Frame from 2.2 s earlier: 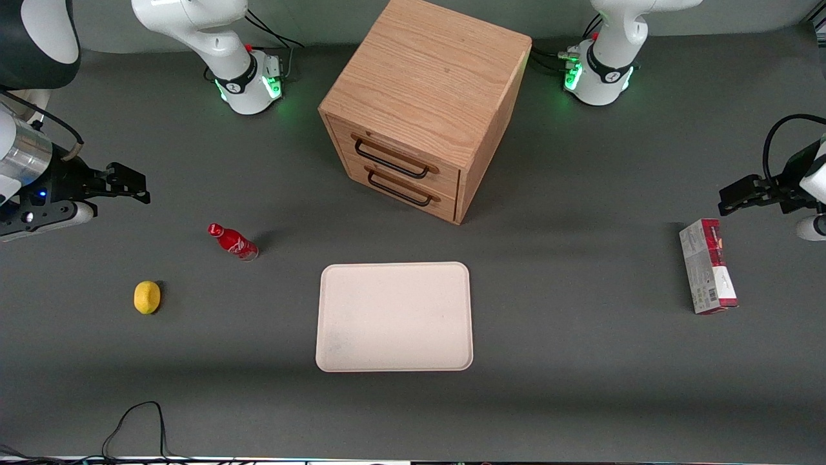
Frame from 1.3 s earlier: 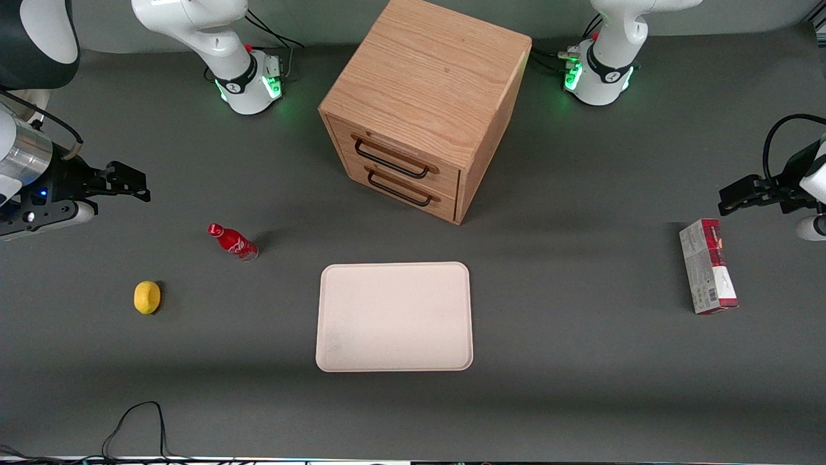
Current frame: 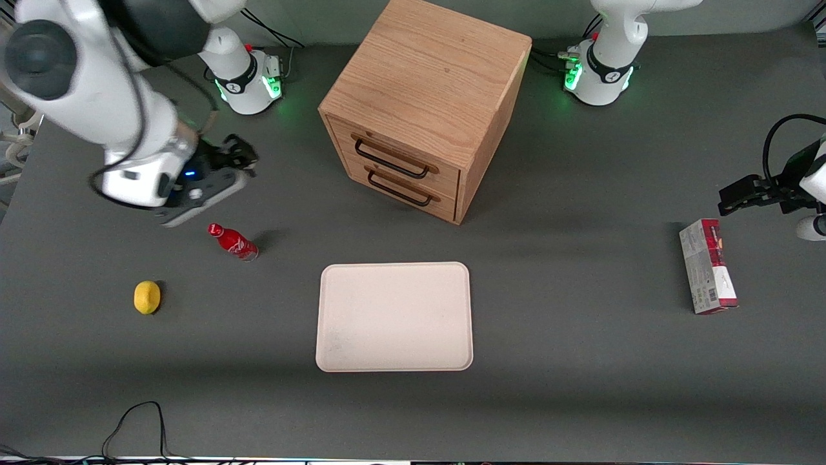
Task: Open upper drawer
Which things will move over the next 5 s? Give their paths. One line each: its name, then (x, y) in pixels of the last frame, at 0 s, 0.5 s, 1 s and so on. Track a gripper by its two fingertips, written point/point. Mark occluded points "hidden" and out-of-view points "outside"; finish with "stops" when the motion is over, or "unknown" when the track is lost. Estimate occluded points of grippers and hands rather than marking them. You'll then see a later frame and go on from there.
gripper: (206, 200)/(249, 175) (313, 195)/(341, 159) (346, 205)/(368, 167) (362, 202)/(381, 164) (371, 198)/(389, 160) (376, 199)/(392, 162) (378, 200)/(391, 163) (379, 202)/(392, 164) (379, 204)/(392, 166) (374, 214)/(388, 178) (369, 219)/(384, 183)

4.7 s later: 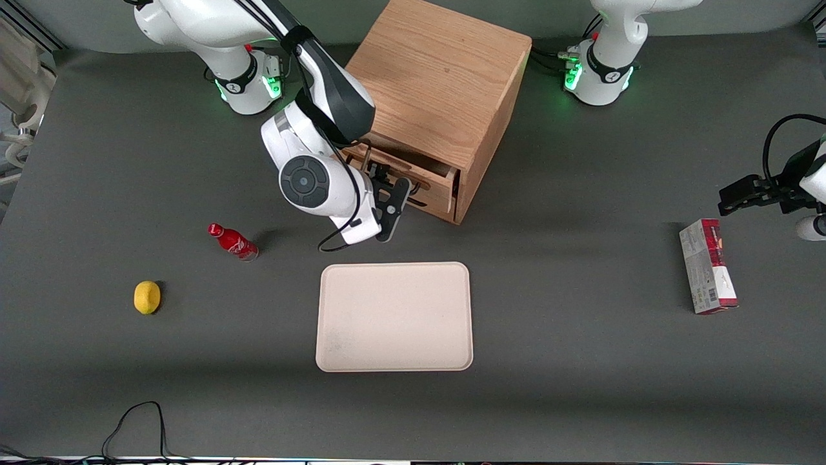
wooden upper drawer with black handle: (413, 124) (410, 129) (407, 134) (405, 140) (402, 144) (397, 152) (392, 162) (387, 171) (382, 179) (378, 186) (375, 192)
gripper: (371, 218)/(385, 181) (367, 221)/(382, 184) (361, 228)/(377, 191) (357, 232)/(373, 195) (352, 236)/(368, 199) (345, 247)/(362, 210) (340, 258)/(357, 221) (332, 272)/(351, 235) (328, 280)/(347, 244) (323, 289)/(342, 253) (319, 296)/(339, 260)

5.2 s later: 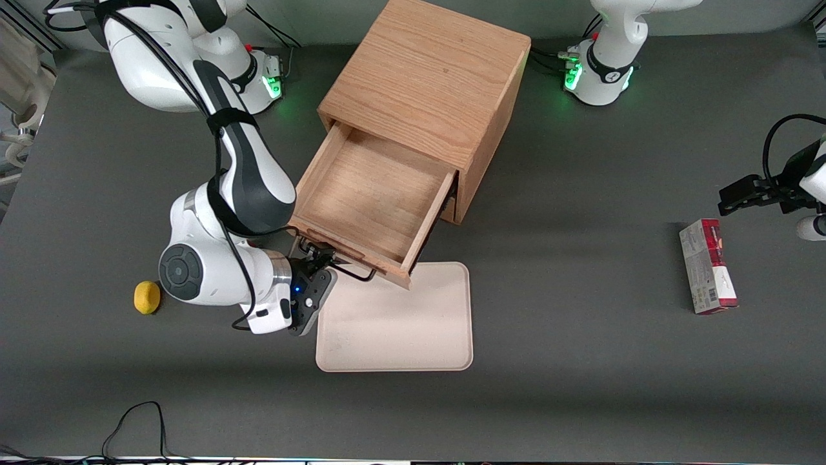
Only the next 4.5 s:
gripper: (316, 299)/(336, 263) (314, 302)/(335, 266) (314, 301)/(334, 264) (308, 300)/(329, 262) (264, 288)/(287, 248) (173, 258)/(206, 223) (113, 235)/(155, 219) (100, 221)/(145, 209) (120, 209)/(164, 199) (117, 209)/(164, 198)

